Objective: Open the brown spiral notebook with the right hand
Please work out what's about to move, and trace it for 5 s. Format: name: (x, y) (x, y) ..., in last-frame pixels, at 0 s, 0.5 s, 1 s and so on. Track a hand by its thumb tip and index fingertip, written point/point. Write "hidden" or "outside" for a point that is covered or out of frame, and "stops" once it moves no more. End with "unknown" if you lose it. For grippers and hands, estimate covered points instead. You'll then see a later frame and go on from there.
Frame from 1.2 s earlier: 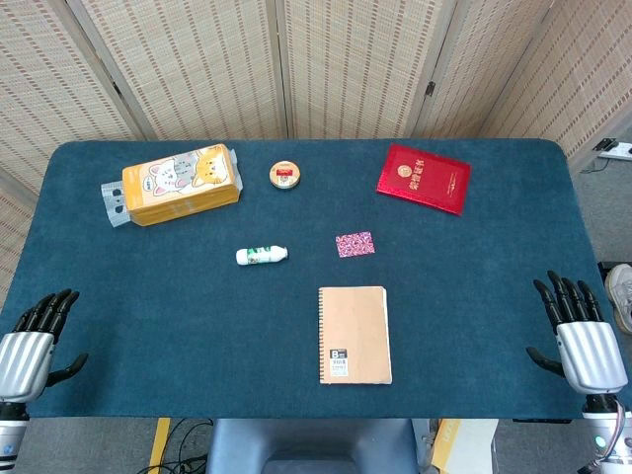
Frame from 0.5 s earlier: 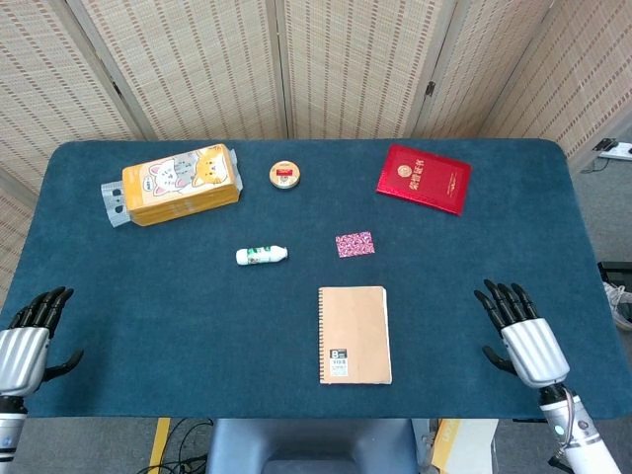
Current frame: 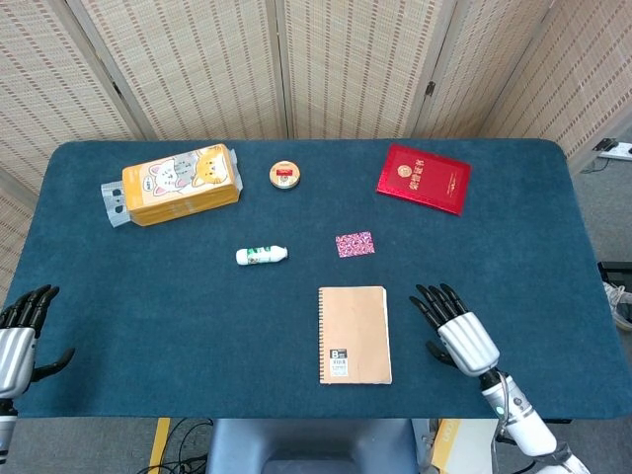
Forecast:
brown spiral notebook: (354, 335) (354, 335) (354, 335) (354, 335) (354, 335) (354, 335) (354, 334) (352, 333) (336, 333) (322, 334) (319, 335)
left robot hand: (74, 349)/(58, 287) (69, 348)/(52, 286) (68, 348)/(52, 286) (66, 348)/(49, 286) (65, 347)/(47, 286) (57, 344)/(38, 283) (23, 339)/(0, 279) outside outside outside outside
right robot hand: (428, 343)/(411, 297) (409, 343)/(391, 295) (398, 343)/(381, 296) (392, 343)/(374, 295) (388, 341)/(372, 294) (381, 341)/(364, 292) (361, 335)/(342, 286) (337, 327)/(312, 277) (302, 329)/(274, 284) (277, 331)/(249, 290) (273, 334)/(245, 293)

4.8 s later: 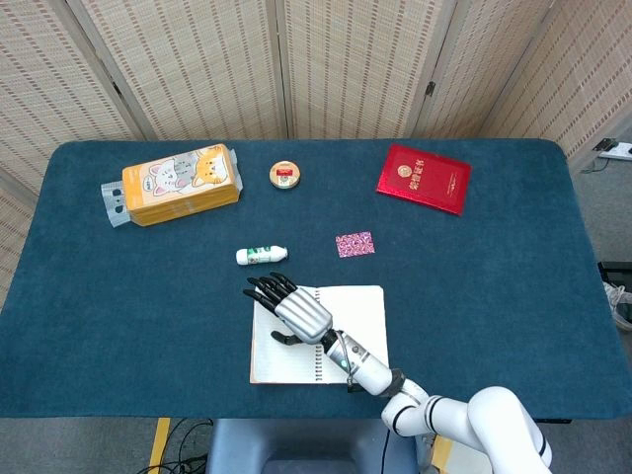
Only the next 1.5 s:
right robot hand: (272, 333)/(244, 291) (275, 335)/(246, 294) (299, 325)/(272, 282) (334, 309)/(308, 264)

